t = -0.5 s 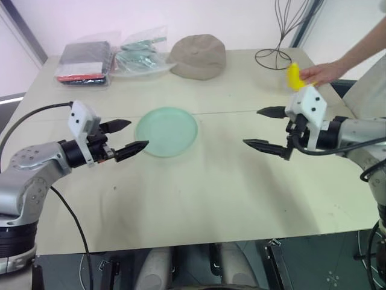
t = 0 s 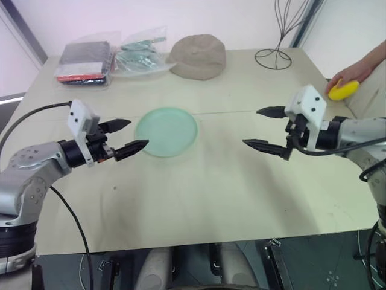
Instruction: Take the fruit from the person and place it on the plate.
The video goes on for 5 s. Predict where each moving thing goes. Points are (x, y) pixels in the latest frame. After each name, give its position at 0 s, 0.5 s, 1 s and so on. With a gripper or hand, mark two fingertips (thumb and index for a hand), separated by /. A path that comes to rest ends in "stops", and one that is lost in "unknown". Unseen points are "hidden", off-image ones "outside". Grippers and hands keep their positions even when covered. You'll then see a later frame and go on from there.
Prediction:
yellow banana: (344, 91) (332, 82) (321, 74) (137, 24) (108, 33) (101, 38) (98, 40) (101, 46) (123, 71) (145, 98) (156, 112)
left gripper: (131, 121)/(149, 141) (131, 121)/(149, 140) (131, 120)/(149, 139) (127, 111)/(146, 128) (106, 70)/(127, 74) (97, 52)/(120, 49) (97, 53)/(125, 51) (105, 58)/(122, 55) (125, 83)/(136, 84) (140, 109)/(148, 113) (149, 121)/(155, 126)
right gripper: (256, 112)/(242, 140) (255, 113)/(242, 141) (255, 114)/(242, 142) (256, 113)/(242, 141) (256, 111)/(242, 139) (258, 110)/(242, 137) (261, 109)/(244, 136) (260, 109)/(243, 136) (258, 112)/(240, 139) (254, 120)/(236, 145) (255, 121)/(235, 146)
human hand: (337, 87)/(326, 92) (329, 85)/(316, 85) (321, 82)/(305, 78) (144, 3)/(128, 0) (107, 12)/(90, 0) (100, 17)/(79, 1) (105, 18)/(85, 3) (178, 36)/(165, 27) (301, 94)/(296, 88) (304, 98)/(300, 92) (306, 99)/(302, 93)

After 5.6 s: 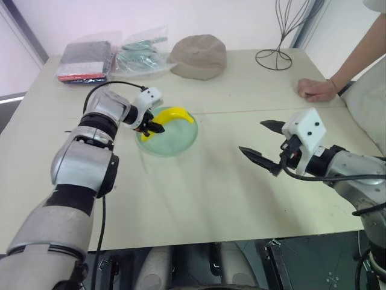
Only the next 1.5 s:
yellow banana: (166, 118) (167, 122) (168, 126) (167, 128)
left gripper: (159, 125)/(165, 130) (152, 112)/(161, 122) (143, 96)/(155, 111) (127, 89)/(143, 108)
right gripper: (260, 123)/(238, 147) (257, 122)/(237, 147) (254, 121)/(235, 146) (251, 119)/(233, 145)

